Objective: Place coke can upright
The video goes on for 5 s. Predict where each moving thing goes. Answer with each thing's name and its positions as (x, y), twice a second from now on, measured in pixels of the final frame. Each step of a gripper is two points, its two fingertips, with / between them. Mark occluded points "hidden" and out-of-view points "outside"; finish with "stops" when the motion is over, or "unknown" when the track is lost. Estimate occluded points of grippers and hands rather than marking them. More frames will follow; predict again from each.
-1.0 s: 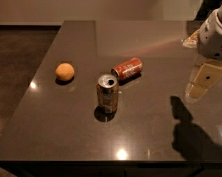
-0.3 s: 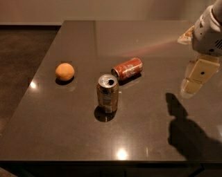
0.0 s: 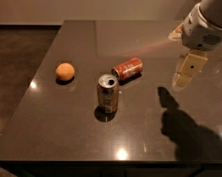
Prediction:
red Coca-Cola can: (127, 69) (127, 69) (127, 69) (127, 69) (127, 69) (127, 69) (127, 69) (131, 66) (133, 62) (135, 61) (136, 61)
robot gripper: (177, 88)/(170, 37) (162, 83)/(152, 38) (148, 83)/(135, 43) (140, 84)/(122, 46) (134, 83)/(118, 51) (128, 81)/(116, 58) (123, 79)/(115, 64) (125, 74)/(118, 60) (126, 66)/(121, 53) (128, 63)/(125, 51) (130, 60)/(128, 49)

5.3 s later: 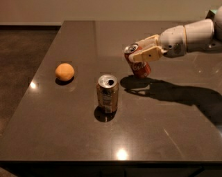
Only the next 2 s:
red Coca-Cola can: (137, 61) (137, 61) (135, 63) (134, 64) (133, 65)
robot gripper: (131, 58)/(130, 48) (132, 57)/(134, 47) (131, 58)/(135, 48) (130, 59)/(135, 50) (129, 60)/(134, 51)

